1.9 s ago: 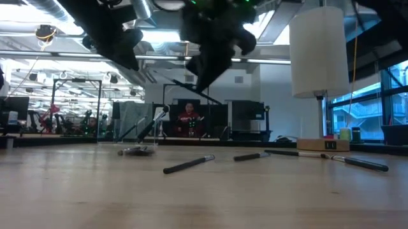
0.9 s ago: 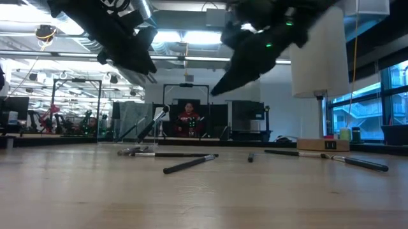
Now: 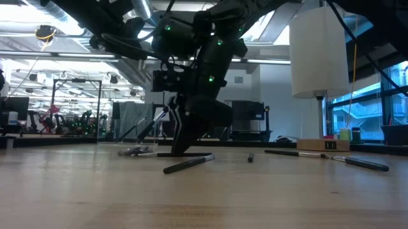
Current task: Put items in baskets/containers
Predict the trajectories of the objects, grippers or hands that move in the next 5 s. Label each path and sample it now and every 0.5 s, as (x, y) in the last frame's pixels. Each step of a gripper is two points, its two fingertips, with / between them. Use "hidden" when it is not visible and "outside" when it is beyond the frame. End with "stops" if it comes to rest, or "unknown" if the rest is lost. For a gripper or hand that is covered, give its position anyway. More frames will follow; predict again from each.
thin black makeup brush: (171, 155) (186, 155) (202, 144) (210, 151) (211, 154) (211, 154) (210, 155) (209, 154) (201, 103) (221, 66) (231, 48)
robot's left gripper: (141, 59)/(147, 59) (141, 59)/(147, 58) (139, 61)/(145, 61) (131, 67)/(138, 66) (149, 66)/(156, 65) (147, 66)/(153, 67) (147, 67)/(154, 67) (149, 66)/(155, 66) (149, 68)/(155, 68) (166, 63)/(171, 60) (210, 46)/(211, 41)
robot's right gripper: (178, 156)/(176, 154) (199, 177)/(199, 176) (199, 147)/(199, 148) (213, 87)/(213, 87) (219, 108)/(219, 108) (195, 148)/(193, 146) (197, 170)/(196, 168) (198, 172)/(198, 172) (182, 85)/(182, 85) (210, 47)/(210, 47) (232, 26)/(232, 27)

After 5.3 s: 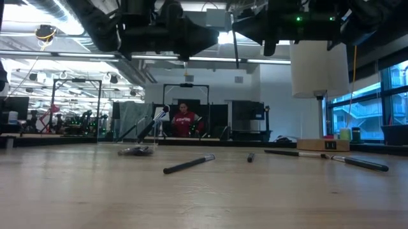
thin black makeup brush: (235, 39) (235, 38) (212, 50) (184, 67) (159, 81) (146, 89) (132, 97) (124, 114) (117, 126) stops
robot's left gripper: (219, 40)/(220, 35) (233, 36)/(234, 31) (239, 33)/(240, 32) (222, 70)/(222, 70) (164, 74)/(164, 74) (143, 93)/(144, 93) (128, 102)/(129, 102) (126, 110)/(128, 111) (142, 103)/(147, 104) (189, 87)/(193, 83) (210, 128)/(219, 127)
robot's right gripper: (232, 27)/(232, 28) (231, 23)/(231, 24) (231, 26)/(231, 27) (233, 56)/(233, 58) (251, 97)/(253, 102) (251, 93)/(252, 98) (255, 97)/(256, 102) (246, 84)/(247, 90) (257, 87)/(257, 91) (301, 75)/(303, 77) (307, 74)/(309, 75)

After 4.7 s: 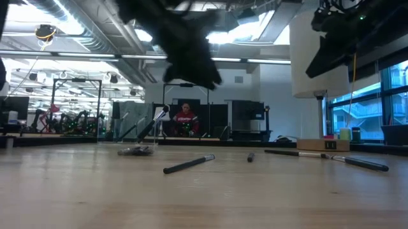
long black and silver brush: (189, 164) (189, 164) (189, 164) (189, 164) (186, 164) (182, 161) (178, 157) (175, 155) (175, 155) (174, 155) (172, 155)
robot's left gripper: (215, 89)/(221, 85) (221, 137)/(233, 135) (200, 144)/(216, 144) (197, 150)/(208, 150) (211, 164)/(222, 164) (204, 168)/(205, 168) (193, 112)/(195, 112) (195, 105)/(196, 105) (199, 152)/(204, 153) (187, 161)/(190, 162) (187, 163)/(188, 163)
robot's right gripper: (308, 74)/(310, 76) (307, 74)/(310, 73) (301, 64)/(306, 63) (295, 58)/(300, 58) stops

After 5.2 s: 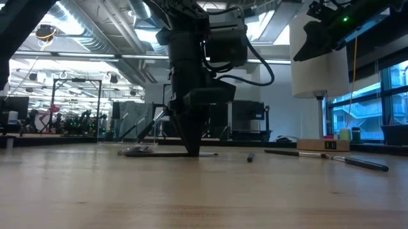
long black and silver brush: (171, 155) (173, 103) (138, 85) (124, 92) (116, 102) (114, 112) (115, 125) stops
robot's left gripper: (188, 161)/(189, 161) (202, 94)/(203, 94) (136, 82)/(137, 82) (126, 89)/(127, 89) (122, 91)/(123, 91) (117, 99)/(118, 99) (116, 96)/(121, 97) (140, 94)/(144, 96) (152, 119)/(148, 123) (155, 119)/(148, 120) (140, 138)/(131, 139)
robot's right gripper: (296, 60)/(301, 60) (296, 60)/(301, 60) (293, 65)/(298, 65) (288, 77)/(292, 77) (281, 74)/(286, 74) (275, 66)/(279, 66) (274, 64)/(278, 64) (274, 65)/(278, 64) (274, 65)/(278, 64) (279, 71)/(283, 71) (290, 84)/(293, 83)

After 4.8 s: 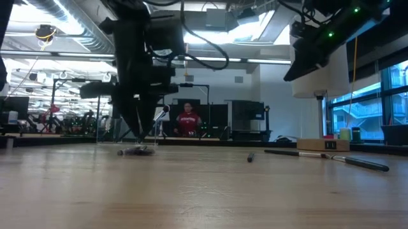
round-tipped makeup brush: (129, 151) (129, 151) (129, 151) (127, 151) (132, 138) (148, 106) (144, 107) (136, 119) (132, 127) stops
wide fluffy makeup brush: (140, 151) (140, 151) (140, 151) (148, 151) stops
robot's left gripper: (146, 134)/(138, 136) (134, 138)/(126, 139) (133, 150)/(124, 151) (122, 158)/(119, 159) (124, 145)/(120, 145) (164, 97)/(165, 97) (146, 104)/(147, 104) (138, 112)/(140, 112) (136, 110)/(141, 112) (182, 99)/(188, 99) (227, 127)/(234, 126)
robot's right gripper: (285, 80)/(289, 79) (292, 86)/(296, 86) (296, 88)/(299, 88) (296, 89)/(299, 88) (301, 92)/(304, 91) (298, 90)/(302, 90) (299, 90)/(302, 90) (300, 91)/(304, 91) (300, 92)/(304, 91) (292, 84)/(296, 84) (310, 81)/(316, 80)

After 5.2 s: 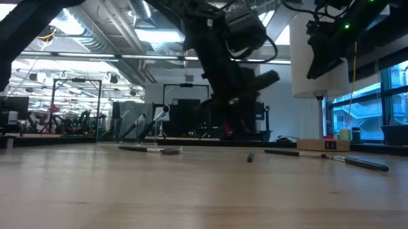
small black makeup brush: (251, 157) (251, 157) (238, 155) (221, 138) (186, 104) (154, 97) (148, 110) (132, 125) (128, 128) stops
long black and silver brush: (297, 154) (297, 154) (297, 154) (297, 154) (297, 154) (297, 154) (297, 154) (297, 154) (297, 154) (297, 154) (288, 153)
robot's left gripper: (245, 136)/(253, 134) (250, 149)/(259, 148) (242, 161)/(249, 161) (235, 153)/(237, 153) (202, 87)/(204, 87) (155, 94)/(155, 94) (150, 107)/(150, 107) (157, 105)/(159, 106) (232, 99)/(234, 100) (302, 127)/(303, 129) (298, 153)/(298, 155)
robot's right gripper: (309, 78)/(314, 77) (320, 83)/(323, 82) (317, 80)/(321, 79) (318, 80)/(322, 80) (319, 81)/(323, 81) (320, 82)/(325, 82) (320, 82)/(325, 82) (321, 84)/(326, 84) (308, 76)/(313, 77) (323, 72)/(327, 72) (334, 69)/(338, 70)

